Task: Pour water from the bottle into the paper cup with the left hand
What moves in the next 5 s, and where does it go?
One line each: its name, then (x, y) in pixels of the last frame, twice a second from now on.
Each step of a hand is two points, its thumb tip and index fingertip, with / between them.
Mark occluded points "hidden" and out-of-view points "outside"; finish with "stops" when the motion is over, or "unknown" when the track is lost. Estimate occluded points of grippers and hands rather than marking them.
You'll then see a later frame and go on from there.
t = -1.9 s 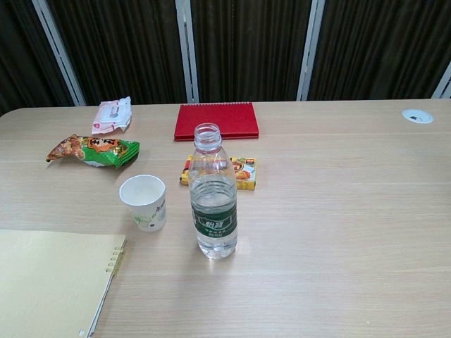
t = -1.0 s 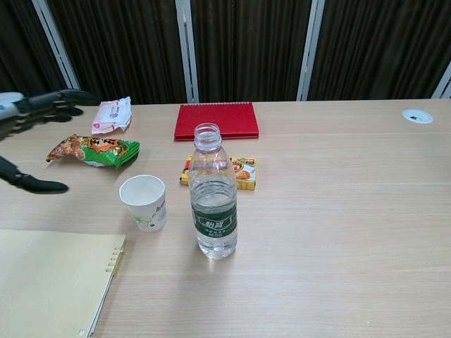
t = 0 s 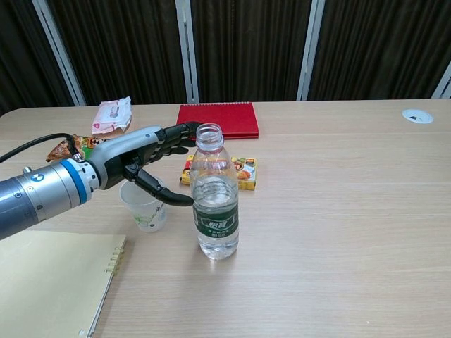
clear plastic water bottle with green label: (214, 195) (220, 196) (220, 196) (219, 193) (221, 173) (188, 97) (81, 90) (36, 141) (74, 152) (82, 152) (83, 150)
black and silver five-fingered robot hand: (193, 202)/(206, 127) (212, 220)/(225, 147) (228, 225)/(243, 154) (240, 212)/(247, 191) (246, 188)/(251, 178) (215, 106)/(221, 97) (104, 107)/(111, 96) (56, 159)/(66, 142) (89, 172)/(98, 134) (94, 172)/(109, 136) (92, 172)/(112, 136)

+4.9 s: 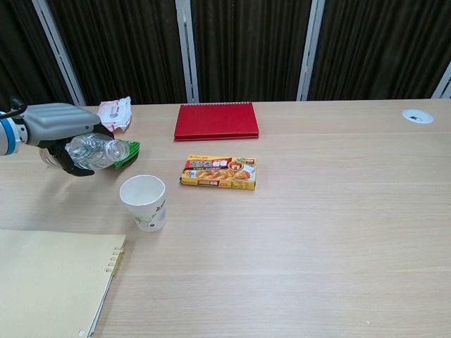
clear plastic water bottle with green label: (84, 151) (78, 146) (80, 145) (82, 144) (82, 142) (80, 141) (75, 136) (78, 128) (87, 125) (95, 143) (97, 153)
black and silver five-fingered robot hand: (94, 173)/(113, 137) (85, 168)/(108, 134) (86, 166)/(110, 133) (87, 164)/(112, 132) (86, 162)/(113, 130) (84, 161)/(111, 129) (85, 157)/(106, 122) (95, 143)/(107, 119) (109, 132)/(114, 125) (117, 150)/(120, 130) (112, 151)/(112, 97)

